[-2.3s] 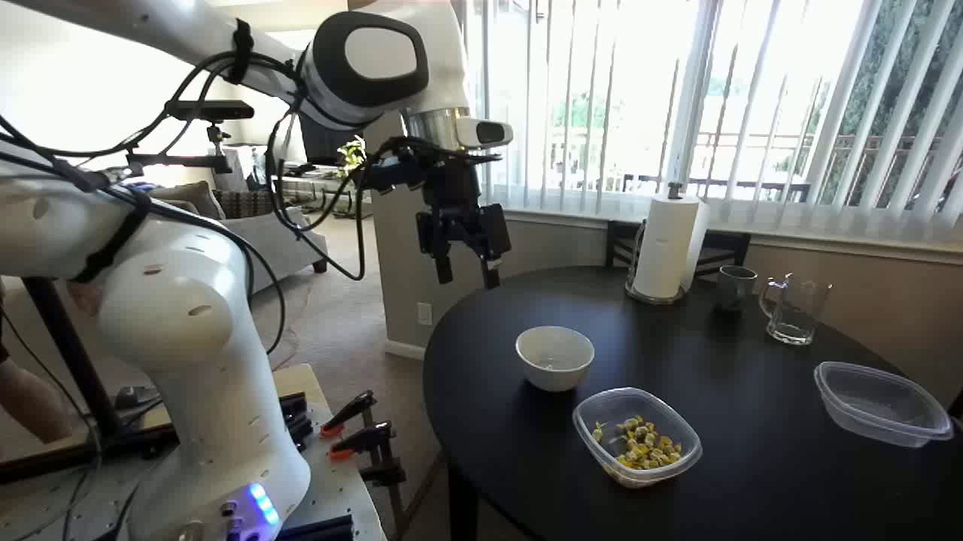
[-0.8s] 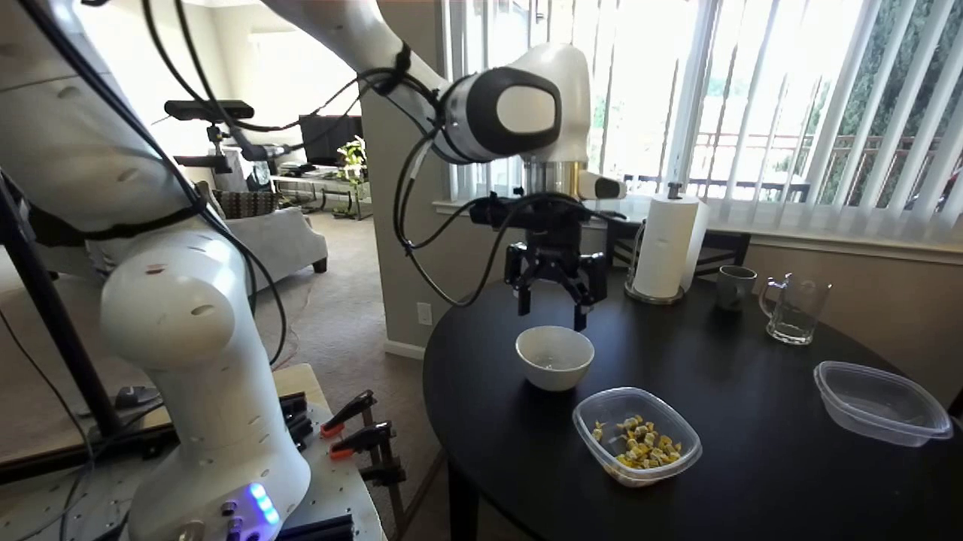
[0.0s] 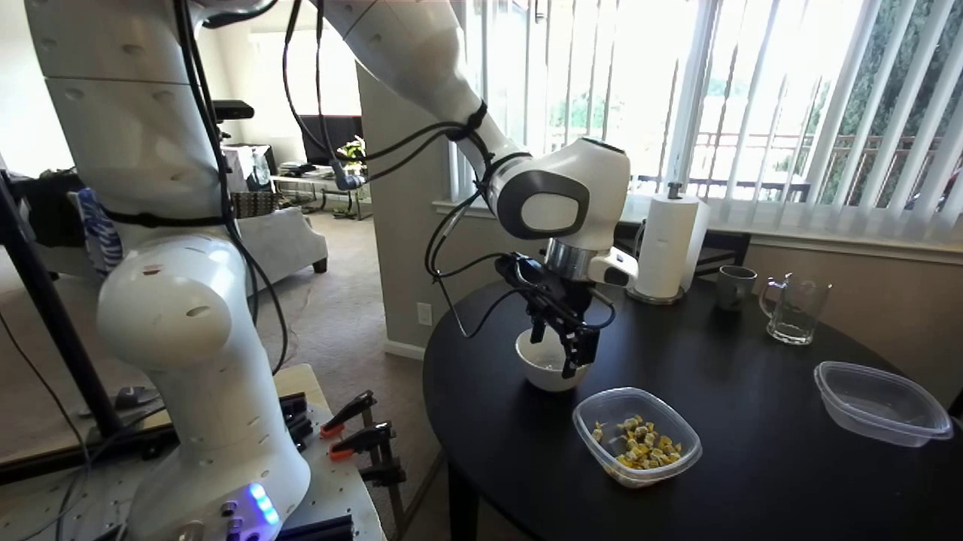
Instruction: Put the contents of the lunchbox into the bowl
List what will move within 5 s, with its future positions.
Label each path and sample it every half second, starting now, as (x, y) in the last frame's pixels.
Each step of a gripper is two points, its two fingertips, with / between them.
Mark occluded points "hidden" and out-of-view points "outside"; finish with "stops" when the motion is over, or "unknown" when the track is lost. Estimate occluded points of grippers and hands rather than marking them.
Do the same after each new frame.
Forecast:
clear plastic lunchbox: (636, 437) (636, 437) (636, 437) (636, 437) (636, 437) (638, 440) (642, 443) (629, 429) (600, 389) (578, 361) (562, 339)
pile of yellow wrapped candies: (643, 446) (643, 446) (643, 446) (643, 446) (643, 446) (644, 449) (647, 453) (635, 439) (605, 402) (583, 375) (566, 353)
gripper: (565, 376)/(536, 345) (564, 378)/(537, 346) (591, 372)/(572, 340) (622, 391)/(610, 360) (631, 408)/(623, 376) (634, 420)/(628, 402) (637, 414)/(635, 408) (629, 402)/(628, 398) (603, 354)/(602, 351) (582, 326)/(581, 323) (561, 302)/(560, 298)

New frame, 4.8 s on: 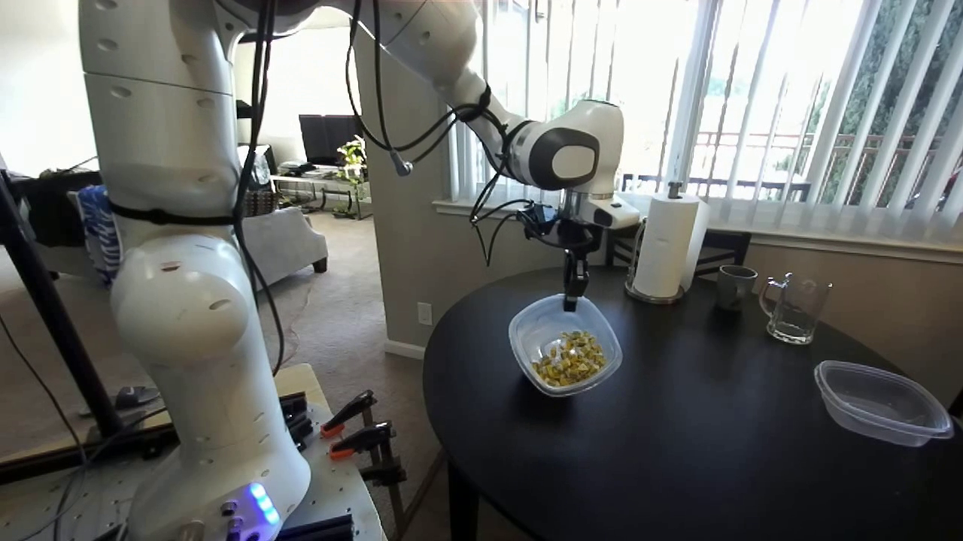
clear plastic lunchbox: (566, 346) (557, 329) (554, 322) (540, 305) (542, 299) (544, 295) (535, 289) (529, 283) (531, 278) (532, 274) (522, 269)
pile of yellow wrapped candies: (570, 359) (560, 344) (557, 335) (543, 319) (544, 311) (545, 306) (535, 301) (533, 308) (542, 327) (549, 350) (549, 356)
gripper: (569, 312)/(568, 308) (557, 294)/(556, 289) (553, 286)/(552, 283) (534, 268)/(532, 265) (537, 265)/(536, 262) (539, 257)/(537, 254) (530, 252)/(528, 248) (525, 243)/(523, 239) (534, 240)/(532, 236) (537, 235)/(536, 231) (528, 231)/(526, 227)

